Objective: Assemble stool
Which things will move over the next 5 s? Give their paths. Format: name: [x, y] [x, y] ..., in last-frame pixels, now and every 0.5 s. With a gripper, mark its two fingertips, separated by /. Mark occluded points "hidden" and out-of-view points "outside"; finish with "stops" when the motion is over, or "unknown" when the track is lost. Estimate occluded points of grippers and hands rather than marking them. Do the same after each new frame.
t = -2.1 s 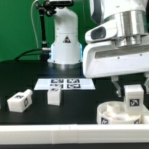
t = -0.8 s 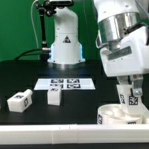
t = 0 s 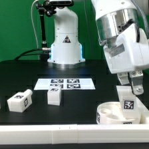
gripper: [128, 93]/[137, 94] [123, 85]/[141, 83] [121, 85]/[148, 82] [108, 90]/[139, 85] [109, 90]/[138, 86] [125, 89]/[143, 85] [128, 91]/[137, 86] [142, 96]/[134, 91] [142, 98]/[128, 93] [138, 96]/[130, 94] [136, 96]/[132, 94]

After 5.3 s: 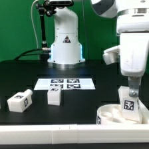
white stool leg: [130, 104] [133, 103] [135, 103] [136, 103] [136, 103] [136, 103] [137, 103] [135, 103] [135, 104] [134, 104] [133, 103]
round white stool seat: [119, 117] [120, 117] [120, 117] [120, 118] [120, 118] [120, 118] [120, 118] [120, 117] [120, 117] [118, 115] [117, 114]
gripper: [135, 96]/[136, 94] [133, 96]/[143, 94] [134, 97]/[147, 95] [129, 97]/[146, 96] [127, 96]/[143, 96] [127, 95]/[140, 96] [128, 95]/[137, 96] [130, 94]/[130, 96] [134, 95]/[128, 97] [139, 94]/[130, 97] [143, 90]/[127, 96]

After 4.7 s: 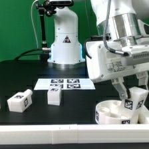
gripper: [140, 94]/[130, 97] [141, 84]/[127, 89] [138, 76]/[130, 82] [120, 80]/[125, 84] [115, 81]/[129, 83] [100, 83]/[129, 81] [91, 87]/[121, 85] [45, 93]/[73, 93] [42, 94]/[69, 94] [39, 97]/[63, 98] [43, 96]/[66, 97]

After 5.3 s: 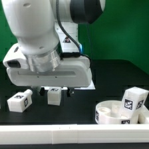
white stool leg: [54, 95] [54, 95] [54, 95] [54, 95] [54, 95] [55, 95] [57, 95] [59, 95] [69, 88] [76, 81] [78, 81]
gripper: [44, 95]/[67, 95] [40, 91]/[63, 91] [36, 95]/[59, 96] [37, 97]/[60, 98] [45, 97]/[67, 99] [47, 97]/[68, 99] [47, 96]/[67, 98] [52, 96]/[63, 97] [62, 86]/[74, 87] [70, 84]/[82, 84] [71, 80]/[84, 80]

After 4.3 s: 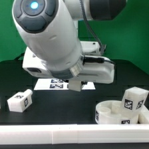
white stool leg: [76, 82] [77, 81] [81, 81] [84, 83] [95, 84] [108, 85] [110, 86] [109, 88] [107, 89] [108, 91] [107, 94]
gripper: [71, 82]/[83, 83] [70, 85]/[82, 86] [74, 79]/[87, 79] [76, 80]/[90, 80] [87, 78]/[102, 78] [103, 78]/[118, 78] [102, 78]/[118, 78] [103, 80]/[117, 81] [101, 82]/[115, 83] [101, 83]/[115, 84] [101, 88]/[114, 89]

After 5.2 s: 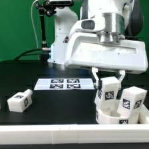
white stool leg: [131, 103] [132, 103] [132, 104] [132, 104] [132, 104] [132, 104] [132, 104] [132, 104] [132, 104] [133, 104] [134, 104]
gripper: [101, 88]/[114, 89] [96, 89]/[119, 90] [98, 79]/[125, 80] [94, 75]/[122, 76] [96, 76]/[123, 73] [94, 82]/[118, 78] [96, 83]/[110, 77] [102, 84]/[103, 77] [114, 89]/[102, 81] [109, 88]/[101, 83] [108, 88]/[101, 83]

